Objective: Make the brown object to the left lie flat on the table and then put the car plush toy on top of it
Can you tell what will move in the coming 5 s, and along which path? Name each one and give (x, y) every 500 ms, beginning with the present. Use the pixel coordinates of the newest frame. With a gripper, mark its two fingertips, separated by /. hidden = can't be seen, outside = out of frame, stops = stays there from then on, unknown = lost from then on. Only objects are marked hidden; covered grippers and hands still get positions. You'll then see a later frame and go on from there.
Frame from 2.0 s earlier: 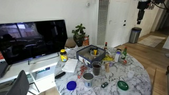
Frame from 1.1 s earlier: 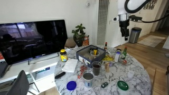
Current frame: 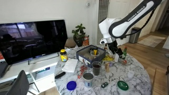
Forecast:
gripper: (114, 54)/(121, 57) (114, 61)/(122, 65) (113, 62)/(122, 66) (110, 65)/(119, 68) (107, 66)/(116, 68) (106, 65)/(114, 67) (106, 66)/(112, 68) (105, 66)/(111, 68) (105, 66)/(110, 68) (106, 67)/(109, 67) (106, 66)/(109, 67)

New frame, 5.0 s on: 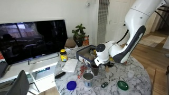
brown wooden block: (107, 69) (107, 70) (109, 72) (111, 74) (112, 74) stops
dark green toy car: (105, 85) (105, 85) (105, 85) (105, 85) (105, 85) (105, 85) (105, 85) (105, 85) (103, 83) (106, 79) (112, 74)
gripper: (106, 66)/(109, 67) (106, 67)/(109, 69) (109, 70)/(112, 72) (110, 71)/(113, 73) (112, 71)/(118, 76) (107, 75)/(115, 82) (102, 76)/(109, 83) (100, 80)/(107, 85) (101, 81)/(104, 84) (104, 79)/(106, 81) (112, 72)/(114, 74)

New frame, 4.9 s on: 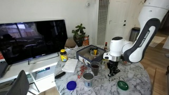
dark green toy car: (111, 74) (113, 72) (113, 72) (113, 72) stops
gripper: (110, 74)/(113, 76) (113, 70)/(115, 72) (112, 72)/(114, 73) (113, 73)/(115, 75) (112, 73)/(114, 74) (112, 72)/(114, 74) (112, 70)/(118, 75) (113, 70)/(119, 77) (115, 67)/(118, 73) (119, 63)/(122, 68) (122, 60)/(126, 64)

